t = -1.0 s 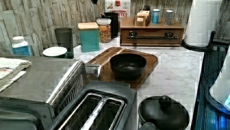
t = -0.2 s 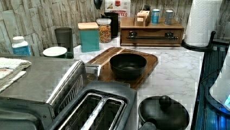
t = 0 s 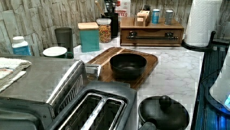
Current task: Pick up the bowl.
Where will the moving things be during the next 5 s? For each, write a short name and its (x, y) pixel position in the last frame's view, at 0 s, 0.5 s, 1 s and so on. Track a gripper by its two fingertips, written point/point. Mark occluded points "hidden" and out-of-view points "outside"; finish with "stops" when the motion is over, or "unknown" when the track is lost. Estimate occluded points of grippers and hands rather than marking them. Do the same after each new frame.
black bowl: (128, 66) (128, 66) (128, 66) (128, 66) (128, 66) (128, 66) (128, 66) (129, 64) (125, 58) (112, 39) (96, 16)
black robot gripper: (109, 15)/(113, 13) (118, 20)/(134, 19) (124, 28)/(144, 28) (132, 42)/(153, 41) (134, 54)/(154, 54) (135, 57)/(155, 57) (136, 62)/(157, 63) (141, 66)/(152, 67) (140, 57)/(143, 58) (126, 37)/(128, 37) (114, 21)/(117, 22)

